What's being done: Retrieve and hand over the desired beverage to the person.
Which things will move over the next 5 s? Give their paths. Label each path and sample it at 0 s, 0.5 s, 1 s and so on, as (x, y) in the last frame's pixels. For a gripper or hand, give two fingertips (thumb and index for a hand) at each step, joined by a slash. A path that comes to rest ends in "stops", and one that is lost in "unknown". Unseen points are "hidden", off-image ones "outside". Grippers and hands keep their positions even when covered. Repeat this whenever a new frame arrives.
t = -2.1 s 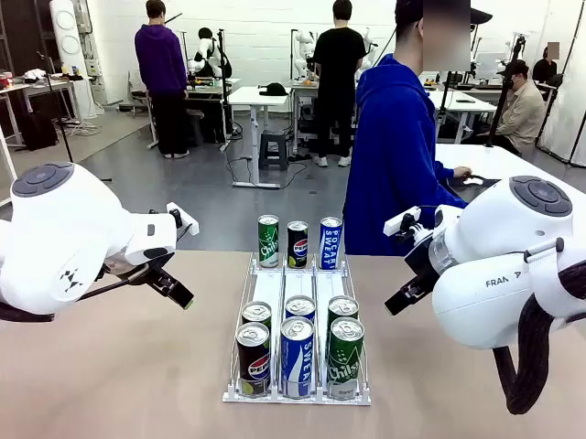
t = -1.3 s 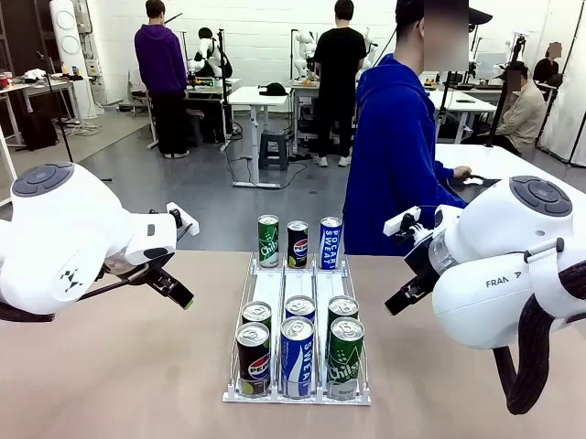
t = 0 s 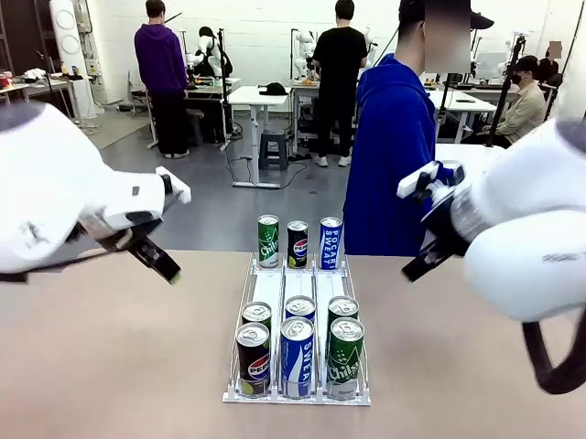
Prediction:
black serving tray: hidden (502, 199) (497, 200) (490, 200) (473, 199) (456, 198) (438, 196) (405, 190) (346, 188) (330, 183) (313, 178)
hand on the left: outside (523, 217)/(518, 224) (517, 217)/(513, 224) (508, 217)/(504, 224) (466, 208)/(464, 216) (424, 198)/(424, 208) (386, 189)/(387, 200) (350, 181)/(350, 192) (289, 174)/(290, 185) (270, 167)/(269, 179) (250, 160)/(249, 173)
hand on the right: (464, 175)/(471, 173) (465, 175)/(472, 173) (461, 175)/(469, 174) (454, 175)/(462, 175) (458, 177)/(472, 180) (461, 179)/(481, 184) (461, 179)/(484, 188) (439, 177)/(457, 186) (391, 178)/(403, 189) (385, 172)/(391, 185) (378, 166)/(379, 180)
robot's left gripper: (176, 280)/(147, 256) (149, 203)/(116, 177) (147, 202)/(114, 176) (58, 150)/(46, 148) outside outside stops
robot's right gripper: (439, 253)/(407, 276) (498, 183)/(458, 210) (497, 192)/(460, 217) outside outside outside stops

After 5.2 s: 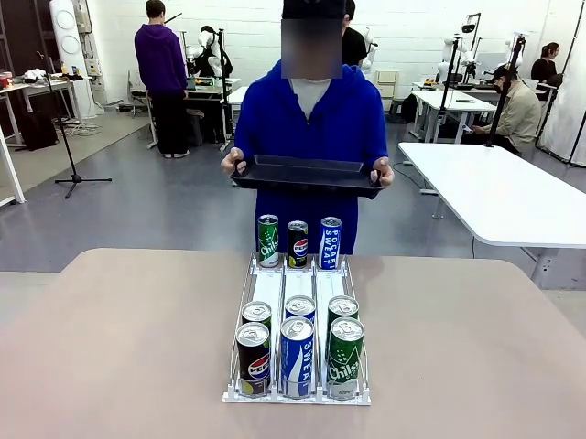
black serving tray: (307, 176) (297, 181) (294, 183) (298, 180) (304, 185) (308, 185) (308, 186) (307, 188) stops
green Chilsung Cider can: (268, 241) (268, 241) (268, 241) (268, 241) (268, 241) (268, 241) (267, 235) (266, 202) (265, 170) (263, 201) (265, 232)
hand on the left: (243, 157)/(241, 170) (228, 163)/(229, 176) (227, 165)/(226, 178) (234, 164)/(233, 176) (238, 169)/(231, 181) (263, 201)/(249, 213) (275, 209)/(258, 223) (275, 175)/(257, 190) (275, 142)/(255, 155) (272, 175)/(253, 189) (273, 207)/(255, 222)
hand on the right: (375, 164)/(375, 178) (366, 166)/(365, 181) (363, 166)/(362, 181) (362, 165)/(362, 181) (364, 174)/(367, 189) stops

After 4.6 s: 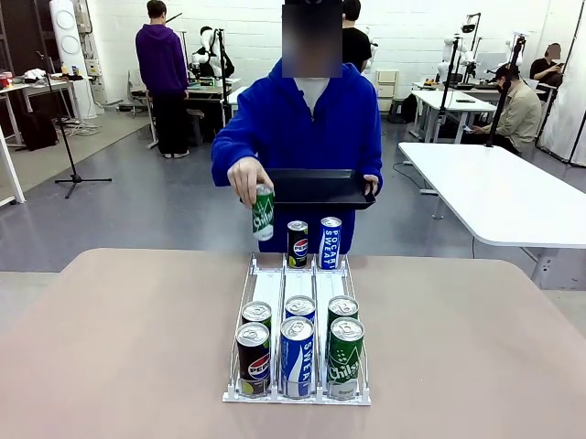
black serving tray: (307, 188) (307, 191) (303, 195) (296, 195) (301, 193) (306, 192) (311, 190) stops
green Chilsung Cider can: (263, 212) (266, 237) (266, 241) stops
hand on the left: (272, 187)/(253, 202) (273, 212)/(256, 227) (237, 186)/(228, 209) (234, 178)/(232, 193) (241, 177)/(237, 192) (248, 176)/(242, 190) (253, 173)/(246, 188) stops
robot's right gripper: outside outside outside outside (509, 215)/(461, 210) (453, 229)/(401, 224) (457, 227)/(405, 223) (417, 271)/(362, 269) (386, 312)/(329, 308) (386, 333)/(331, 329) (384, 343)/(329, 340)

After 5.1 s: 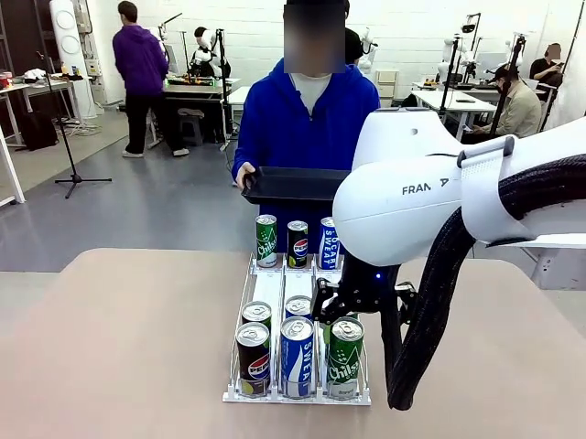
black serving tray: (310, 187) (310, 188) (310, 189) (310, 189) (309, 187) (304, 186) (299, 184) (297, 202) (295, 222) stops
green Chilsung Cider can: (345, 359) (345, 358) (343, 358) (346, 347) (345, 303) (331, 248) (317, 192) (312, 171) (313, 171) (313, 171) (320, 172)
green Chilsung Cider can: (342, 335) (342, 335) (342, 335) hidden (344, 359) stops
hand on the left: (254, 170)/(246, 186) (253, 171)/(246, 186) (253, 172)/(245, 187) (253, 173)/(245, 187) (251, 171)/(243, 185) (243, 170)/(235, 183) (236, 169)/(227, 182) (226, 184)/(216, 199) (218, 202)/(207, 219) (215, 206)/(204, 223) (214, 205)/(204, 223)
hand on the right: outside outside outside outside outside outside (375, 166)/(376, 187) (372, 177)/(379, 195) (368, 188)/(380, 205) stops
robot's right gripper: (384, 344)/(329, 340) (365, 348)/(333, 346) (362, 349)/(329, 348) (365, 348)/(332, 348) (375, 269)/(335, 273) (356, 159)/(317, 157) (331, 151)/(295, 148) (333, 154)/(296, 152) (333, 154)/(297, 152) (333, 154)/(297, 152) (338, 156)/(303, 154)

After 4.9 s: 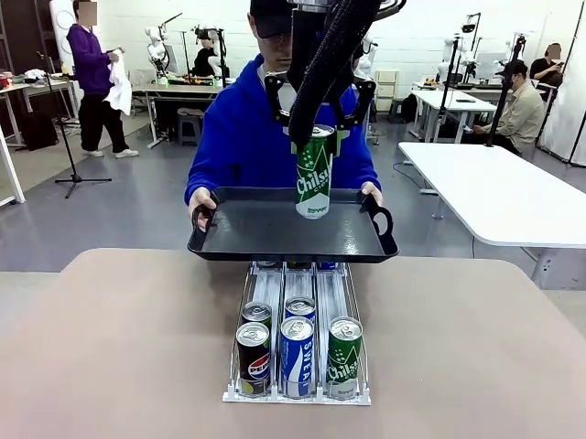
black serving tray: (293, 226) (293, 225) (297, 222) (298, 219) (295, 221) (295, 208) (296, 195) (300, 184) (307, 178) (307, 187) (307, 192)
green Chilsung Cider can: (314, 172) (343, 171) (340, 177) (340, 188) (337, 202) (335, 189) (334, 175) (335, 167) (337, 165) (335, 175) (335, 180)
hand on the left: (214, 206)/(204, 223) (215, 204)/(204, 221) (219, 202)/(209, 219) (221, 198)/(211, 215) (220, 201)/(209, 218) (223, 191)/(213, 205) (227, 180)/(217, 193) (238, 171)/(229, 183) (252, 166)/(244, 177) (253, 174)/(245, 185) (252, 179)/(246, 191)
hand on the right: (363, 190)/(377, 207) (367, 189)/(380, 207) (371, 187)/(384, 206) (371, 187)/(385, 204) (366, 190)/(381, 207) (370, 182)/(379, 200) (373, 173)/(377, 194) (373, 167)/(376, 186) (371, 166)/(374, 183) (368, 175)/(370, 192) (366, 180)/(369, 196)
robot's right gripper: (334, 155)/(298, 152) (361, 157)/(330, 154) (357, 165)/(329, 161) (356, 177)/(328, 175) (360, 187)/(320, 185) (362, 184)/(318, 182) (363, 172)/(318, 169) (391, 158)/(337, 156) (399, 185)/(345, 181) (404, 167)/(351, 164) (538, 92)/(497, 71)

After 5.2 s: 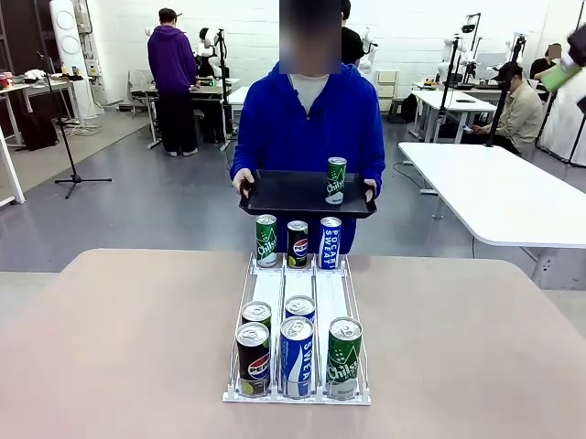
black Pepsi can: (298, 245) (298, 245) (298, 245) (298, 245) (302, 223) (301, 150) (299, 175) (300, 229) (300, 244) stops
hand on the left: (253, 180)/(246, 193) (276, 195)/(265, 205) (300, 209)/(283, 217) (310, 228)/(291, 234) (312, 203)/(294, 212) (313, 126)/(293, 134) (311, 152)/(292, 160) (312, 209)/(296, 219) (289, 213)/(276, 226) (236, 185)/(228, 205) (246, 189)/(241, 205)
robot's left gripper: outside outside outside outside outside outside outside outside outside outside (138, 194)/(108, 192)
robot's right gripper: (579, 106)/(542, 84) outside/(570, 145) outside/(577, 155) stops

